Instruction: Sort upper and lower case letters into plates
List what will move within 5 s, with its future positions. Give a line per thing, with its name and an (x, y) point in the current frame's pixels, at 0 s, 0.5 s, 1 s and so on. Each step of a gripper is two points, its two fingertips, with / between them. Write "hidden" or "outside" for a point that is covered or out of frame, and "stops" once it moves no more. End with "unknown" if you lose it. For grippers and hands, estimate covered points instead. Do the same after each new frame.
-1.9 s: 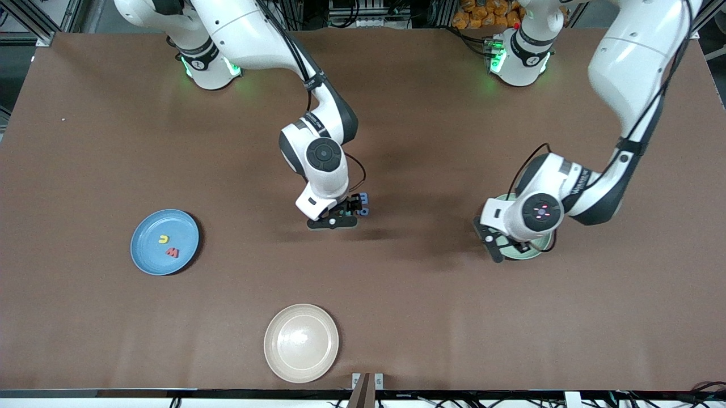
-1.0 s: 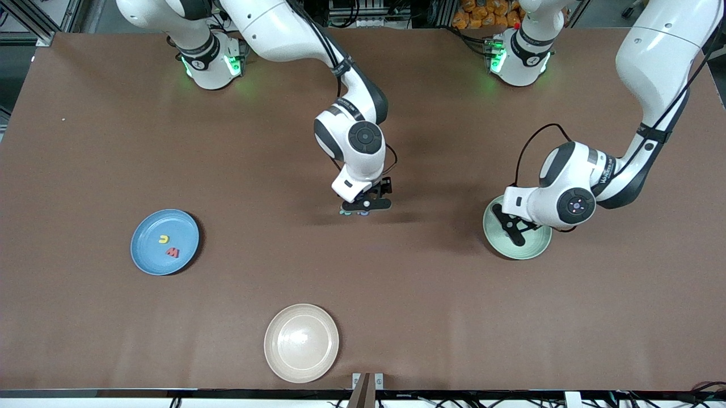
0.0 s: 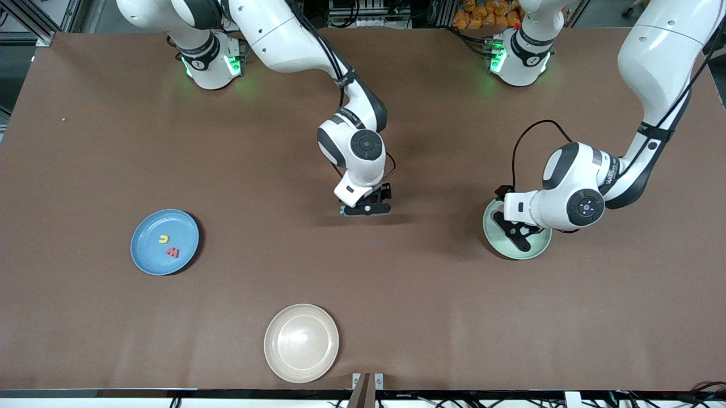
blue letter m: hidden hidden hidden hidden hidden hidden hidden (146, 267) (123, 267) (105, 268) (110, 268)
robot's left gripper: (499, 200)/(519, 222) (487, 201)/(511, 219) (477, 202)/(502, 219) (476, 202)/(502, 219) (471, 202)/(497, 218) (440, 201)/(468, 214) (397, 199)/(425, 211) (349, 198)/(371, 219) (341, 203)/(352, 229) (339, 197)/(348, 223) (343, 198)/(350, 221)
robot's right gripper: (350, 202)/(378, 200) (351, 204)/(379, 202) (348, 201)/(376, 200) (354, 202)/(373, 201) (361, 202)/(369, 202) (346, 208)/(355, 208) (259, 234)/(268, 237) (178, 249)/(186, 253) (161, 246)/(171, 250) (137, 240)/(163, 249) (139, 239)/(168, 248)

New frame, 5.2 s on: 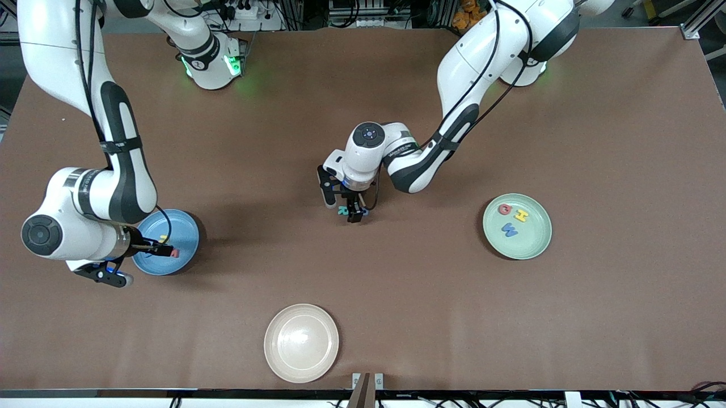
blue letter m: (111, 269) (113, 269) (115, 269) (118, 269) (129, 268) (135, 267) (148, 264) (149, 250) stops
teal letter R: (344, 211) (344, 211) (344, 211) (344, 211) (344, 211) (343, 214) (357, 228) hidden hidden hidden hidden
robot's left gripper: (342, 198)/(349, 220) (341, 201)/(348, 219) (340, 203)/(345, 217) (340, 207)/(343, 215) (340, 207)/(342, 215) (338, 211)/(342, 218) (360, 227)/(365, 235) (421, 232)/(428, 239) (502, 223)/(509, 229) (535, 217)/(543, 224) (531, 218)/(553, 235)
robot's right gripper: (139, 239)/(169, 248) (140, 239)/(170, 248) (141, 239)/(171, 248) (143, 239)/(173, 248) (152, 239)/(182, 249) (159, 238)/(188, 249) (177, 237)/(204, 251) (220, 233)/(245, 251) (294, 217)/(315, 238) (343, 195)/(357, 220) (353, 201)/(357, 228)

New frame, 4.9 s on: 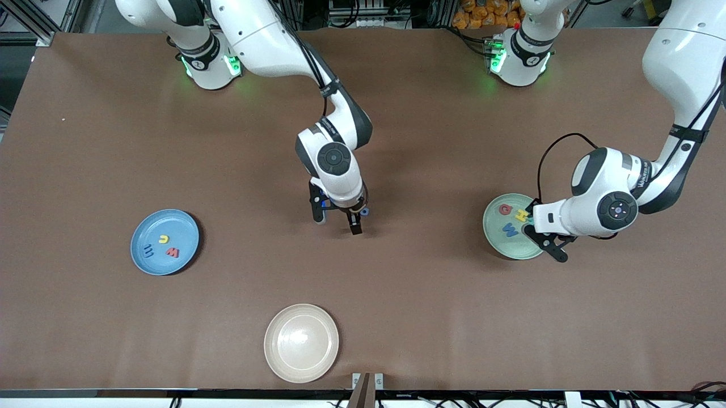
robot's left gripper: (531, 216)/(548, 230) (542, 227)/(575, 240) (570, 229)/(612, 238) (607, 208)/(656, 213) (594, 195)/(642, 201) (595, 183)/(643, 182) (589, 152)/(639, 150) (584, 140)/(633, 138) stops
robot's right gripper: (352, 201)/(357, 227) (362, 200)/(365, 227) (366, 196)/(368, 223) (364, 196)/(366, 222) (360, 199)/(361, 226) (361, 199)/(362, 226) (361, 203)/(363, 224) (361, 212)/(363, 220) (345, 225)/(348, 232) (287, 239)/(292, 246) (204, 240)/(211, 246)

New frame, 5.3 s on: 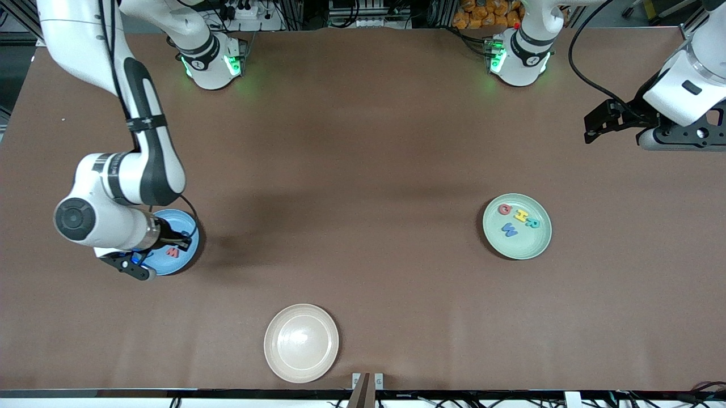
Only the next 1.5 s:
robot's right gripper: (178, 236)/(186, 240) (147, 234)/(158, 236) (121, 238)/(155, 237) (86, 223)/(127, 221)

